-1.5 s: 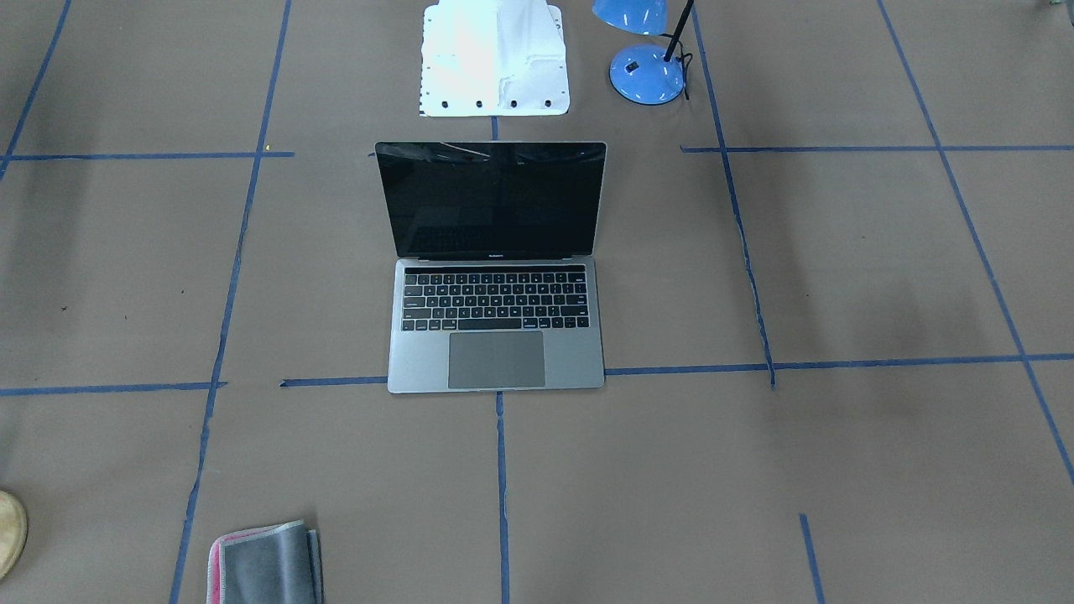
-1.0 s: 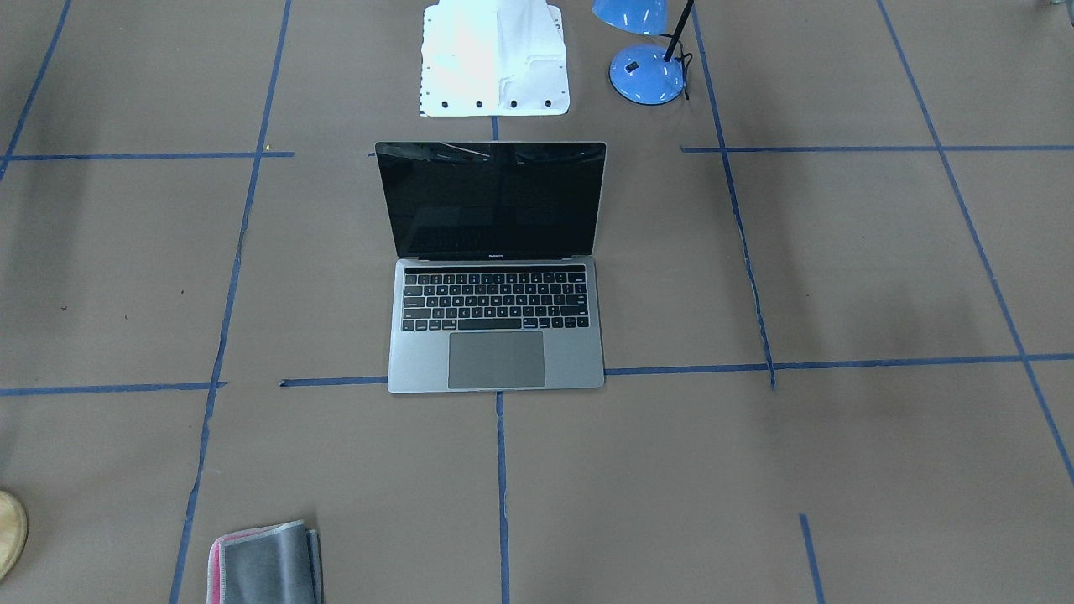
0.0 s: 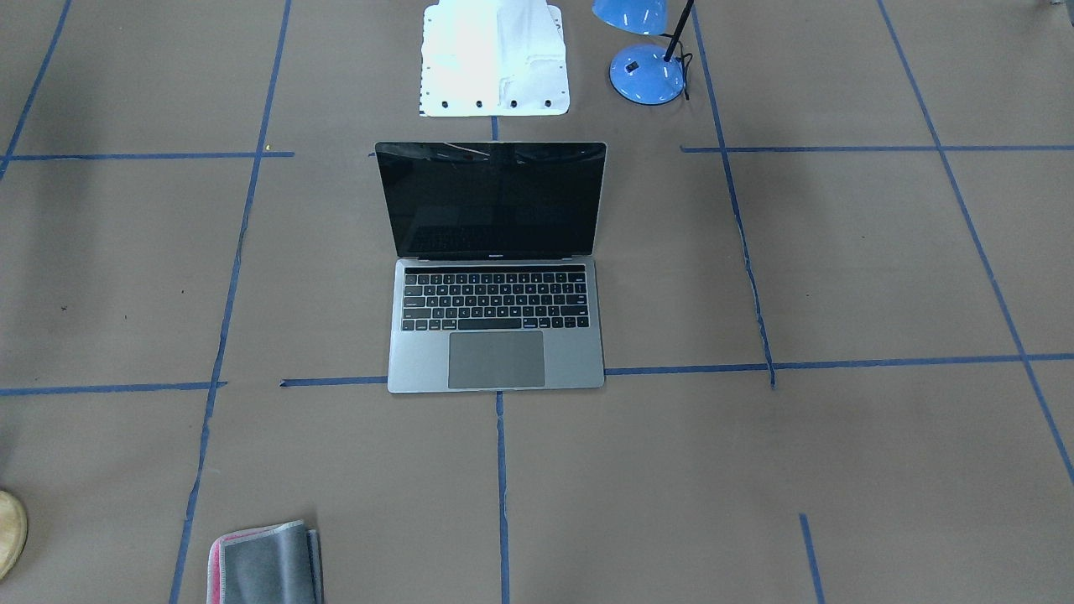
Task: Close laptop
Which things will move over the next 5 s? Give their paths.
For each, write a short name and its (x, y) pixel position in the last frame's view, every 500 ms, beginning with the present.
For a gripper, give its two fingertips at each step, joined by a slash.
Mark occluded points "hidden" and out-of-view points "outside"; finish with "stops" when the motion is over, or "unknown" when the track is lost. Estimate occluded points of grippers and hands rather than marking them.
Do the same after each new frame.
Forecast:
silver laptop: (493, 267) (493, 267) (493, 267) (493, 267) (493, 267) (493, 267) (493, 269) (493, 272) (494, 281) (494, 303) (495, 322)
robot's left gripper: outside/(1030, 203) (951, 233)/(898, 207) (798, 200)/(759, 171) (679, 193)/(640, 165) (603, 168)/(566, 141) (570, 146)/(566, 143) (568, 151)/(568, 151) (569, 152)/(568, 152) (579, 167)/(579, 166) (576, 201)/(576, 201) (582, 268)/(582, 268)
robot's right gripper: outside (132, 181)/(82, 207) (262, 139)/(222, 168) (331, 110)/(301, 135) (369, 109)/(355, 122) (390, 125)/(390, 125) (397, 132)/(397, 132) (401, 148)/(401, 148) (403, 168)/(403, 168) (399, 206)/(399, 206) (405, 252)/(405, 252)

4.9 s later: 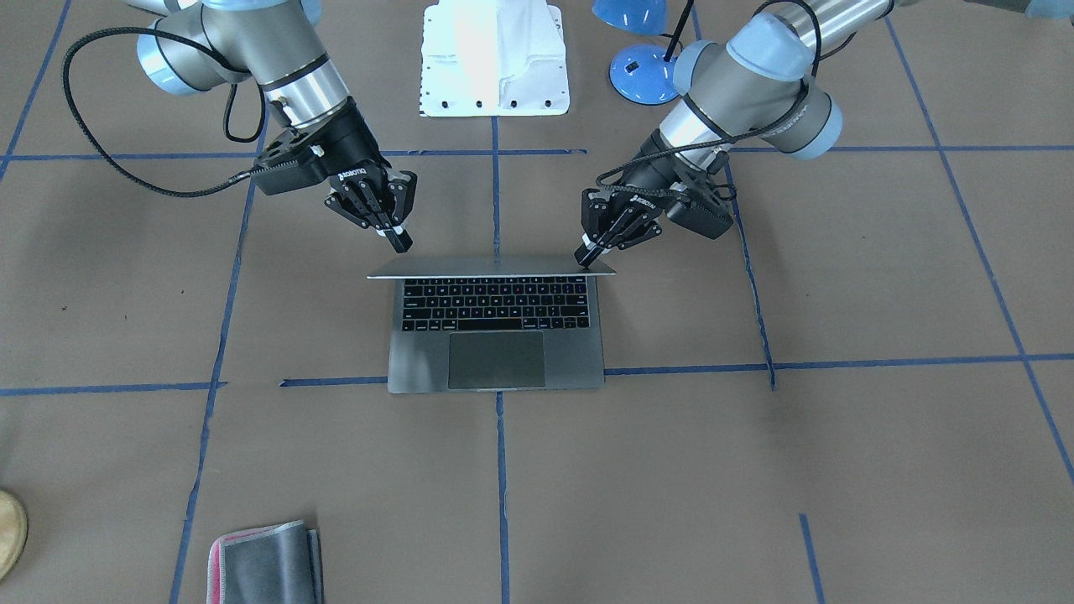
robot's left gripper: (581, 259)/(580, 259) (585, 323)/(585, 323) (604, 324)/(586, 323) (648, 300)/(597, 302) (730, 250)/(671, 251) (893, 237)/(829, 227) (1071, 197)/(1003, 187) outside stops
robot's right gripper: (404, 243)/(404, 243) (413, 316)/(413, 316) (413, 312)/(408, 311) (404, 293)/(362, 289) (319, 267)/(253, 268) (122, 267)/(44, 280) outside outside stops

